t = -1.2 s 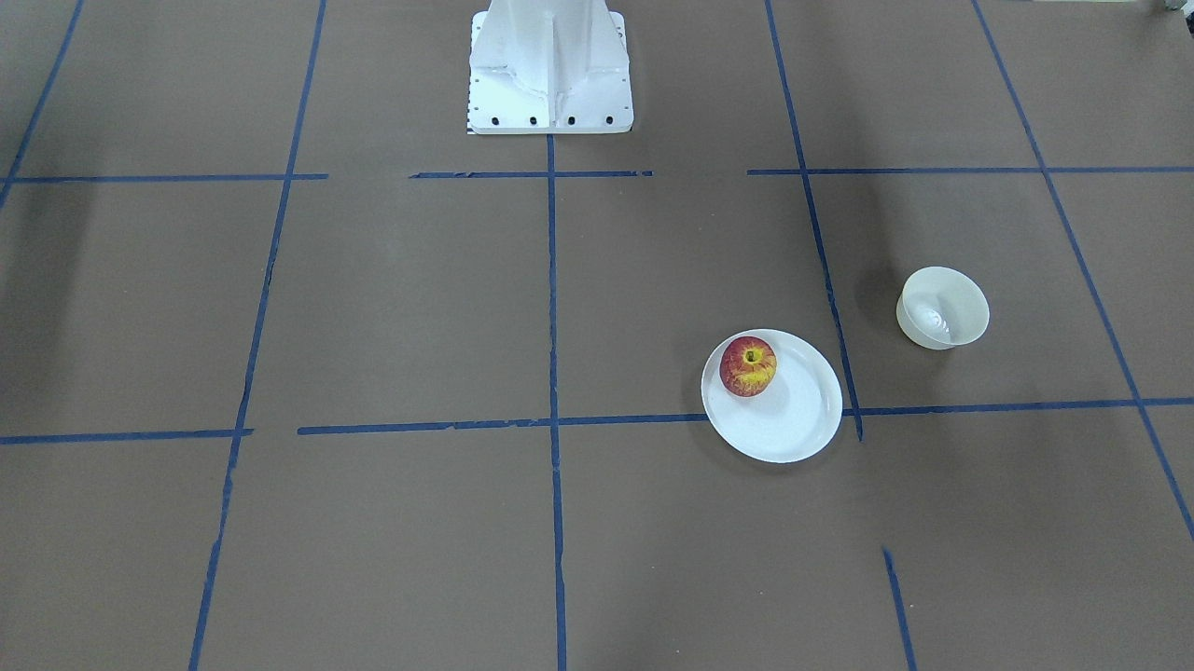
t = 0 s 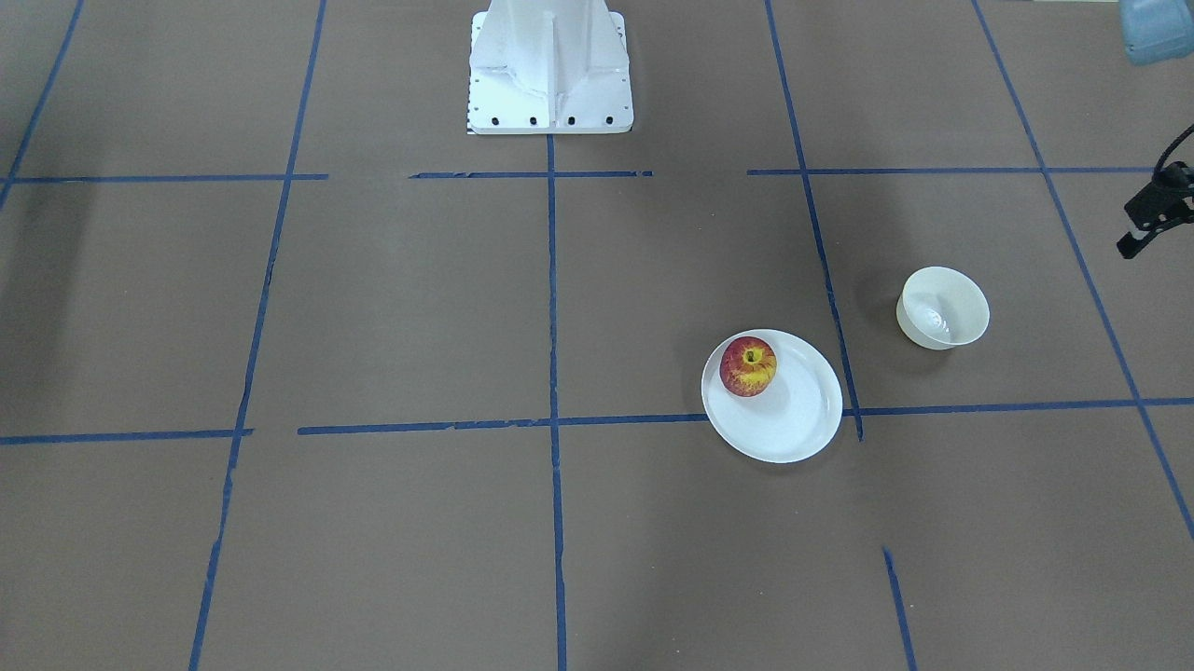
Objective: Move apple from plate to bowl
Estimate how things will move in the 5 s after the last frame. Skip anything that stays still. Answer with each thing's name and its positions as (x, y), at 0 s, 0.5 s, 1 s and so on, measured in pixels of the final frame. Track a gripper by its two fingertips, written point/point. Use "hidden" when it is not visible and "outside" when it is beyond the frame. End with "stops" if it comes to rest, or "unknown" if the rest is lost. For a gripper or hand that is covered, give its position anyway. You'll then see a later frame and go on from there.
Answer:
red-yellow apple: (748, 365) (748, 365) (748, 365) (748, 365) (748, 365) (748, 365) (748, 365) (748, 365) (809, 336) (876, 303) (921, 286)
robot's left gripper: outside/(1124, 256) (1015, 298)/(943, 300) (895, 333)/(826, 341) (826, 345)/(758, 351) (791, 367)/(725, 374) (783, 371)/(718, 377) (776, 369)/(713, 375) (769, 371)/(714, 376) (806, 356)/(754, 360) (891, 299)/(838, 299) (954, 283)/(905, 280)

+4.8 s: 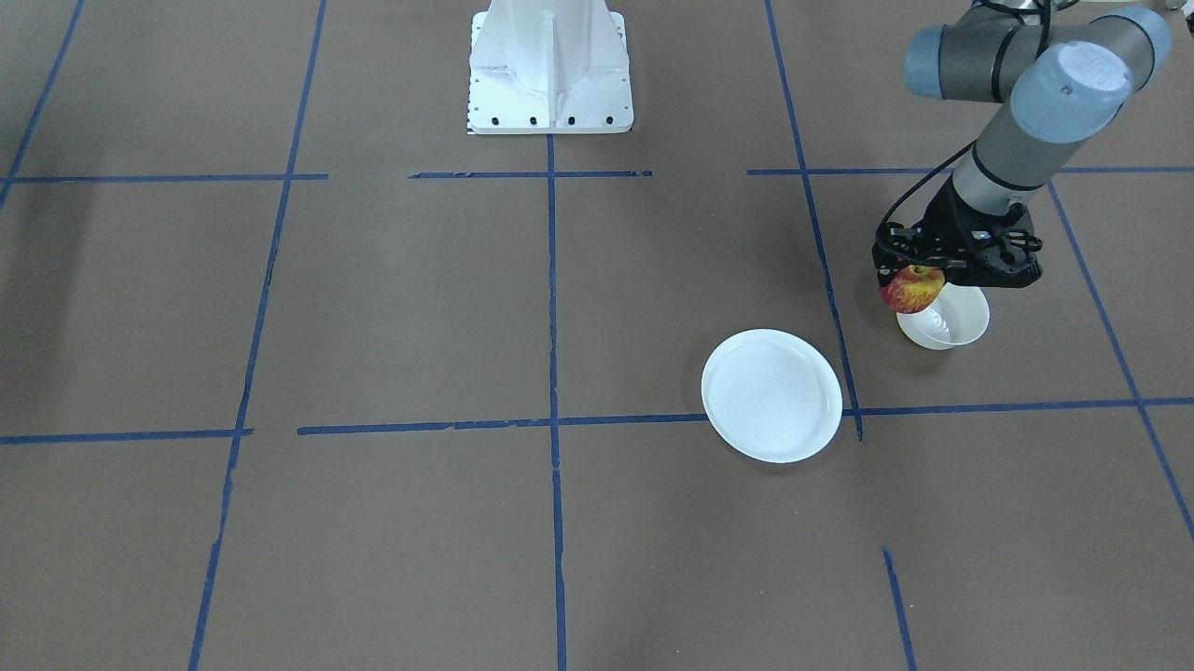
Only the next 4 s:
red-yellow apple: (912, 285) (932, 286) (952, 287) (957, 288) (949, 290) stops
robot's left gripper: (930, 289)/(879, 287) (972, 284)/(923, 280) (979, 289)/(930, 286) (989, 293)/(928, 289) (1008, 295)/(942, 292) (1144, 314)/(1062, 302) outside outside outside

